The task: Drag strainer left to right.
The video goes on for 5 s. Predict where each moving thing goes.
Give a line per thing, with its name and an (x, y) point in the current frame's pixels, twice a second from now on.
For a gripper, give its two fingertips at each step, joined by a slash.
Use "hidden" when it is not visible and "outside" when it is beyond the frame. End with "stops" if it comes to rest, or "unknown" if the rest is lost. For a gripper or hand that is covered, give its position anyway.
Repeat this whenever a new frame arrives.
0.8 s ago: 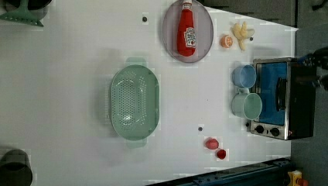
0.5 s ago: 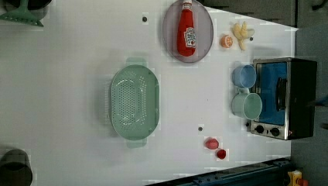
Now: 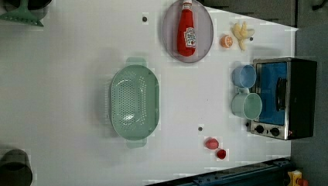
green oval strainer: (134, 102) (134, 102) (134, 102) (134, 102) (135, 102) (137, 102) (151, 103) (168, 104) (184, 100) (205, 100) (212, 99)
black robot gripper: outside outside (146, 92)/(157, 121) (141, 93)/(150, 120) (137, 93)/(142, 117) (143, 86)/(147, 111) (157, 90)/(159, 114) (171, 93)/(173, 116) (187, 89)/(189, 111) (205, 91)/(206, 111) (213, 90)/(214, 109)

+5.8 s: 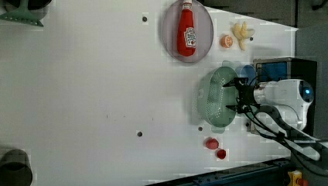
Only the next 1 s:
black robot gripper: (222, 86)/(226, 106) (266, 73)/(272, 98) (309, 60)/(308, 87)

